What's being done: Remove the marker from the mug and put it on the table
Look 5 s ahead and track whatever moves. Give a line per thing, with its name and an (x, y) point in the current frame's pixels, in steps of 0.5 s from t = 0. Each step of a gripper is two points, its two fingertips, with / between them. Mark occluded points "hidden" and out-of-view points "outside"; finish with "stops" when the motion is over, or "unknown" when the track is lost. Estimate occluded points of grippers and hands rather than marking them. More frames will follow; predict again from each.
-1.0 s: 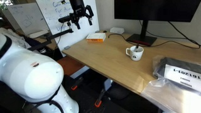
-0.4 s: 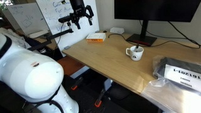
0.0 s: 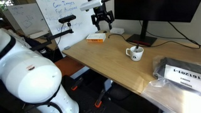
black and gray marker: (137, 49) (137, 49) (137, 49) (137, 49) (137, 49) (137, 49) (137, 49) (136, 49) (129, 47) (115, 43) (103, 49)
gripper: (110, 29)/(100, 30) (131, 39)/(120, 38) (133, 41)/(121, 40) (137, 48)/(127, 47) (140, 49)/(136, 48) (140, 49)/(136, 49) (139, 50)/(135, 49) (137, 51)/(136, 50) (139, 46)/(137, 46) (123, 35)/(121, 35) (104, 49)/(102, 49)

